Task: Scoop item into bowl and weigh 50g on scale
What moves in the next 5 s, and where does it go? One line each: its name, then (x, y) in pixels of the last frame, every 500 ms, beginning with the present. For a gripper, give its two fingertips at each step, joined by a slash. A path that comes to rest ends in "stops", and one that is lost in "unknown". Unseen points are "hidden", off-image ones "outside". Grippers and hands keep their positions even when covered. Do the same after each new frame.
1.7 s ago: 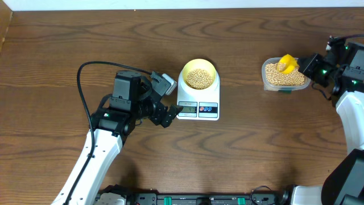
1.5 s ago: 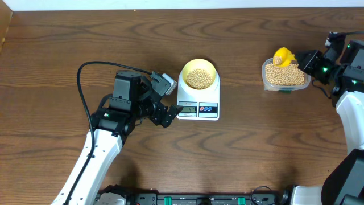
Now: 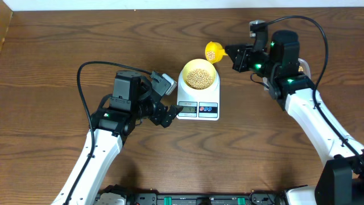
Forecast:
yellow measuring scoop: (220, 52) (214, 54) stops
robot's right gripper: (226, 48)/(226, 48) (218, 51)/(218, 51) (216, 52)/(216, 52) stops

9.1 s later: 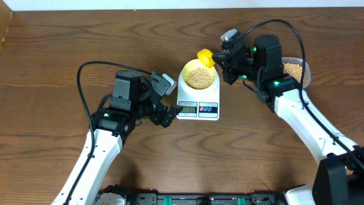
yellow measuring scoop: (212, 58) (210, 62) (211, 51) (241, 52) (271, 52) hidden (290, 74) (287, 77) (285, 81) (284, 83) (283, 89)
robot's right gripper: (213, 57)/(213, 57) (212, 60)/(212, 60) (214, 49)/(214, 49) (241, 42)/(241, 42) (273, 47)/(273, 47) (293, 58)/(293, 58) (300, 62)/(300, 62) (294, 64)/(294, 64) (292, 75)/(292, 75) (287, 72)/(297, 80) (286, 71)/(297, 80)

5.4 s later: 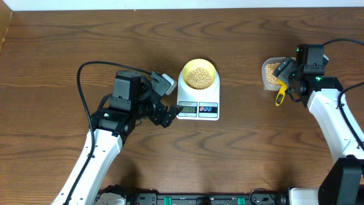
robot's right gripper: (282, 68)/(302, 84) (277, 68)/(300, 84) (265, 72)/(292, 80) (263, 79)/(290, 85) stops

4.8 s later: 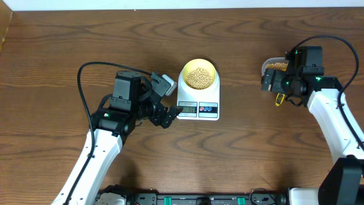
robot's left gripper: (163, 93)/(181, 109) (155, 86)/(175, 102) (145, 78)/(168, 94) (138, 81)/(164, 93) (124, 90)/(152, 100) (116, 101)/(145, 108) (111, 108)/(140, 111) (110, 111)/(138, 114) (112, 116)/(139, 118) (111, 116)/(139, 118) (102, 110)/(131, 110)

